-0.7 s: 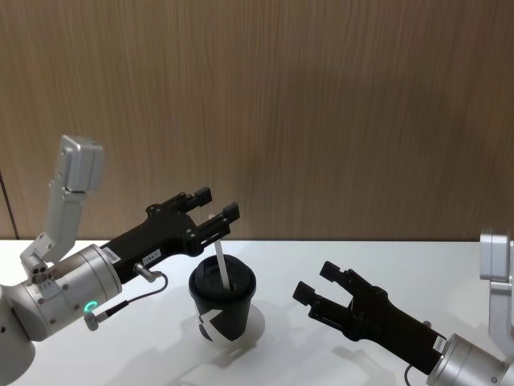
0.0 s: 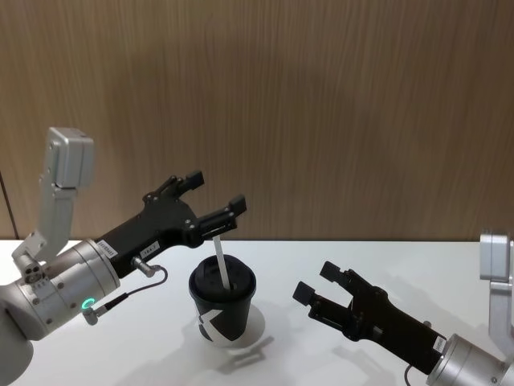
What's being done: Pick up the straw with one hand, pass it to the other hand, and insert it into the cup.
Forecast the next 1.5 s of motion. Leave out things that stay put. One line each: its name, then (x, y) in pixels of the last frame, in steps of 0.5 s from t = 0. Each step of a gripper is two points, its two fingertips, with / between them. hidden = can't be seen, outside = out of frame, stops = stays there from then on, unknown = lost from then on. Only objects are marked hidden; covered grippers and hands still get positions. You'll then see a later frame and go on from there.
robot's left gripper: (201, 172)/(242, 197) (198, 155)/(243, 183) (195, 148)/(243, 178) (194, 146)/(242, 176)

